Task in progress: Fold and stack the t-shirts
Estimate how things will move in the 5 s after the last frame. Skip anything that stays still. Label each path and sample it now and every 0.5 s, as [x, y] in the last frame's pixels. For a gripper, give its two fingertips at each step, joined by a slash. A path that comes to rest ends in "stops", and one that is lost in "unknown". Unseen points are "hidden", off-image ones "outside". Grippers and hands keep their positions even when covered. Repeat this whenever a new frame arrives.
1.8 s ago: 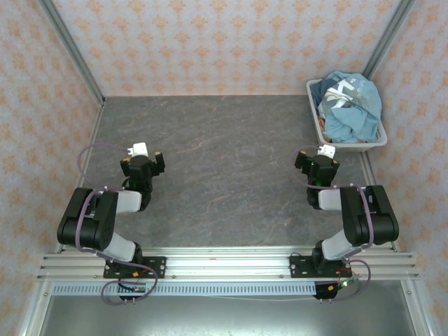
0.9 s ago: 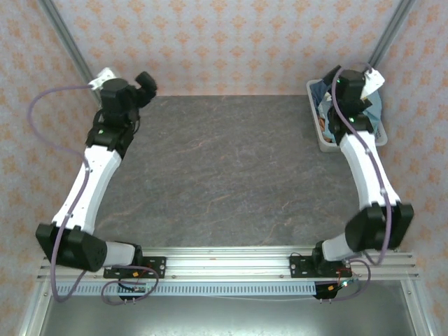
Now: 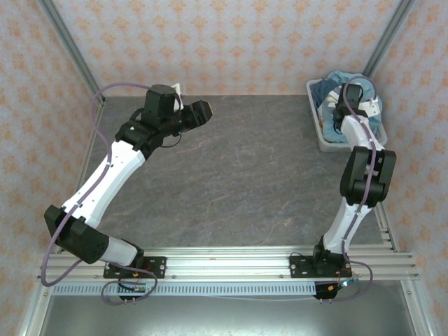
light blue printed t-shirt: [351, 108] [340, 95] [278, 123] [212, 154] [194, 162] [194, 162] [199, 160] [206, 161] [212, 162] [212, 157] [216, 153]
robot's left gripper: [195, 116]/[209, 110] [183, 122]/[196, 117] [144, 135]/[161, 125] [158, 165]/[178, 158] [191, 162]/[208, 164] [193, 163]/[193, 163] [179, 132]/[180, 132] [174, 91]/[174, 91] [140, 149]/[140, 149] [141, 146]/[141, 146] [150, 128]/[157, 123]
robot's right gripper: [351, 112]/[351, 113] [338, 54]/[338, 54] [198, 137]/[210, 138] [236, 143]/[250, 148] [238, 163]/[247, 170] [226, 179]/[236, 188] [245, 174]/[245, 174] [301, 130]/[301, 130] [309, 167]/[309, 167] [303, 162]/[303, 162] [308, 143]/[308, 143]

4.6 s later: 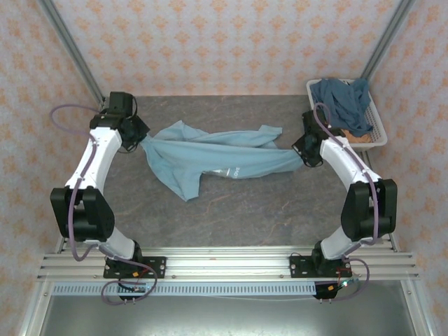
light blue printed t-shirt: [211, 155] [217, 151] [219, 152] [219, 152] [216, 155] [214, 156] [214, 155] [213, 155] [212, 164] [212, 173] [211, 174]
robot's left gripper: [140, 137]/[140, 137] [152, 137]/[161, 130] [166, 189]/[175, 182] [177, 181]/[178, 179] [166, 180]/[166, 180] [151, 201]/[166, 194] [164, 201]/[167, 200] [146, 178]/[146, 178] [136, 206]/[136, 206] stops
robot's right gripper: [304, 155]/[304, 155] [306, 145]/[306, 145] [303, 151]/[303, 151] [303, 155]/[303, 155] [303, 154]/[303, 154] [301, 161]/[301, 161] [302, 163]/[302, 163] [303, 160]/[303, 160] [301, 196]/[310, 205] [291, 207]/[294, 212] [288, 196]/[294, 202]

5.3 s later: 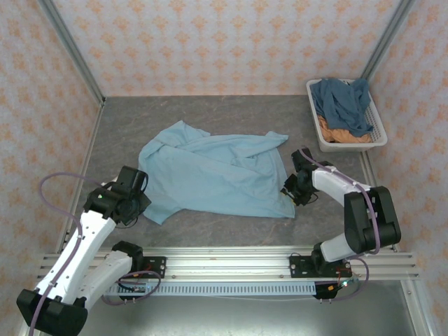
light blue printed t-shirt: [211, 174] [211, 174] [211, 174] [211, 174] [211, 174] [211, 174] [211, 174] [211, 174] [211, 174] [211, 171] [210, 152]
robot's left gripper: [137, 206]/[137, 206] [138, 206]/[138, 206] [138, 206]/[138, 206] [138, 206]/[138, 206] [138, 207]/[138, 207] [138, 207]/[138, 207] [139, 206]/[139, 206] [140, 205]/[140, 205] [140, 205]/[140, 205] [141, 205]/[141, 204] [145, 155]/[145, 155]
robot's right gripper: [286, 194]/[291, 200] [285, 195]/[288, 198] [288, 197]/[289, 198] [287, 195]/[290, 197] [277, 185]/[282, 189] [284, 190]/[291, 195] [291, 210]/[298, 215] [288, 218]/[293, 223] [289, 212]/[294, 216] [291, 212]/[291, 212] [293, 143]/[293, 143]

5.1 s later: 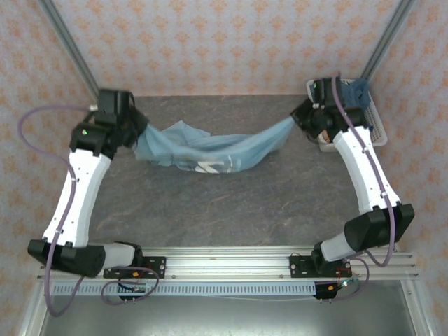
light blue printed t-shirt: [209, 148] [205, 141] [201, 133] [205, 94] [214, 68] [215, 133] [218, 162] [221, 166] stops
robot's left gripper: [140, 124]/[140, 124] [91, 70]/[91, 70] [85, 16]/[85, 16] [102, 12]/[102, 12] [124, 73]/[124, 73] [163, 205]/[163, 205] [160, 216]/[160, 216] [154, 228]/[154, 228] [152, 227]/[152, 227] [148, 226]/[148, 226] [155, 214]/[155, 214]
robot's right gripper: [297, 119]/[297, 119] [320, 82]/[320, 82] [297, 45]/[297, 45] [296, 26]/[296, 26] [319, 52]/[319, 52] [303, 179]/[303, 179] [309, 201]/[309, 201] [318, 207]/[324, 216] [311, 213]/[315, 221] [311, 216]/[311, 216] [311, 221]/[311, 221]

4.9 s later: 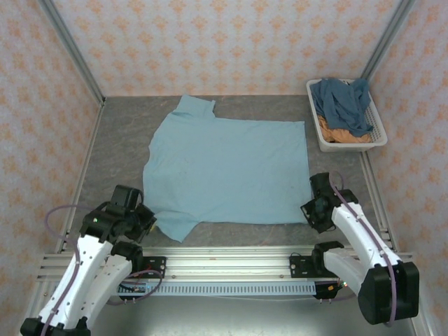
light blue printed t-shirt: [221, 170] [224, 161] [223, 155] [223, 153] [223, 151] [223, 151] [223, 151] [222, 154] [220, 164] [217, 172] [216, 173]
robot's left gripper: [153, 223]/[153, 223] [162, 176]/[162, 176] [165, 146]/[165, 146] [165, 137]/[165, 137] [162, 133]/[171, 130] [132, 182]/[139, 173] [143, 187]/[147, 179] [143, 182]/[143, 182] [134, 200]/[134, 200] [122, 210]/[130, 201] [160, 194]/[168, 185]
robot's right gripper: [311, 221]/[311, 221] [311, 205]/[311, 205] [310, 187]/[310, 187] [307, 178]/[307, 178] [305, 170]/[309, 175] [303, 177]/[313, 188] [301, 191]/[309, 201] [307, 195]/[307, 195] [310, 201]/[310, 201] [307, 205]/[313, 211] [267, 173]/[276, 182]

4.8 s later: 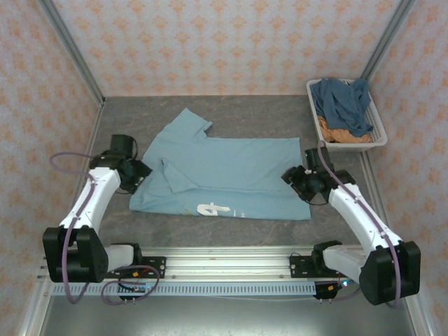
robot's left gripper: [137, 185]/[146, 175] [171, 194]/[176, 187] [177, 183]/[177, 183] [191, 169]/[191, 169] [196, 171]/[196, 171] [200, 162]/[200, 162] [189, 164]/[202, 163] [146, 196]/[152, 192] [143, 189]/[143, 189] [130, 180]/[139, 177] [147, 190]/[152, 187]
robot's right gripper: [285, 179]/[294, 189] [264, 169]/[271, 178] [264, 172]/[271, 180] [265, 172]/[271, 180] [265, 173]/[271, 180] [275, 184]/[280, 189] [279, 190]/[283, 196] [284, 199]/[289, 204] [294, 212]/[299, 217] [296, 209]/[303, 214] [295, 200]/[299, 203]

